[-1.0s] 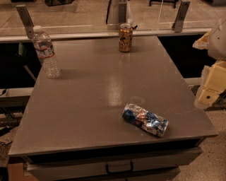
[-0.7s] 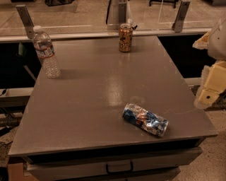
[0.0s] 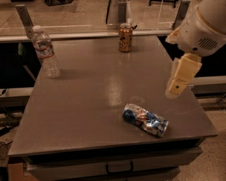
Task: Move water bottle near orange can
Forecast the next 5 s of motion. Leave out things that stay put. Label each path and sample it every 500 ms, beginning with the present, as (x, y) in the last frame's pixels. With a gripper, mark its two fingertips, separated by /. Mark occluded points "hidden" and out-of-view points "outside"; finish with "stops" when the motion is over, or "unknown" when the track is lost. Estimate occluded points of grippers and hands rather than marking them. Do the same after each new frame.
clear plastic water bottle: (46, 53) (46, 53) (46, 53) (46, 53) (46, 53) (46, 53) (46, 53) (46, 53) (45, 54) (63, 44) (92, 37)
robot gripper with yellow fingers: (170, 95)/(167, 40) (130, 81)/(128, 30) (113, 75)/(112, 27) (100, 72)/(102, 26) (72, 65)/(79, 25) (53, 64)/(65, 28) (39, 63)/(54, 31) (31, 59)/(43, 38) (32, 52)/(36, 43) (52, 42)/(56, 34) (82, 35)/(86, 28)

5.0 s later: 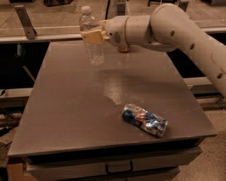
clear plastic water bottle: (92, 37) (99, 34) (110, 28) (129, 20) (141, 16) (144, 21) (147, 27) (146, 30) (143, 33) stops
robot gripper with yellow fingers: (82, 35)/(86, 28) (90, 33)/(93, 25) (101, 27)/(104, 19) (120, 18)/(123, 11) (133, 16)/(136, 10) (136, 20)/(140, 14) (140, 24)/(143, 18) (138, 28)/(143, 21) (132, 32)/(141, 21) (135, 33)/(145, 20) (137, 35)/(150, 18)

